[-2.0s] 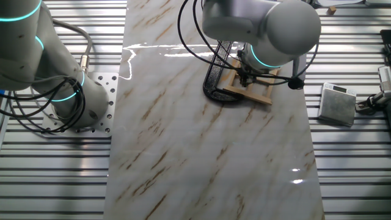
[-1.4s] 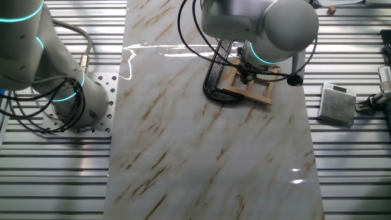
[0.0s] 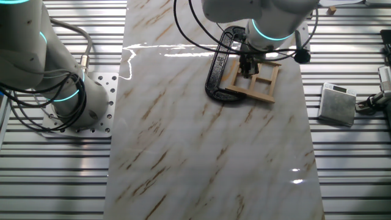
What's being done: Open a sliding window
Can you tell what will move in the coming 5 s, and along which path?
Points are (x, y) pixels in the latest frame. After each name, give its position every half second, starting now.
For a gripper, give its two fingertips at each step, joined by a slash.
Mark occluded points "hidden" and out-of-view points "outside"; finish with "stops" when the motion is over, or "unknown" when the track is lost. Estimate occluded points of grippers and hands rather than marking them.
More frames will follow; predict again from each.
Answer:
gripper: (243, 61)/(244, 72) (244, 61)/(245, 72) (245, 61)/(247, 72) (246, 66)/(246, 67) (247, 67)/(247, 67) (247, 67)/(247, 67) (247, 67)/(247, 67) (247, 67)/(247, 67) (247, 67)/(247, 67) (247, 67)/(247, 67) (247, 72)/(247, 72)

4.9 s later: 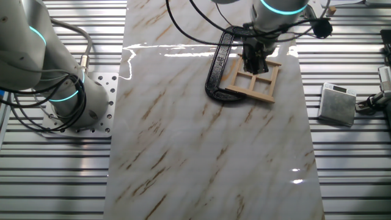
gripper: (247, 70)/(247, 70) (251, 84)/(251, 84) (261, 104)/(261, 104) (261, 109)/(261, 109) (260, 108)/(260, 108) (260, 108)/(260, 108) (260, 111)/(260, 111) (264, 123)/(264, 123) (266, 134)/(266, 134) (265, 141)/(265, 141) (265, 143)/(265, 143)

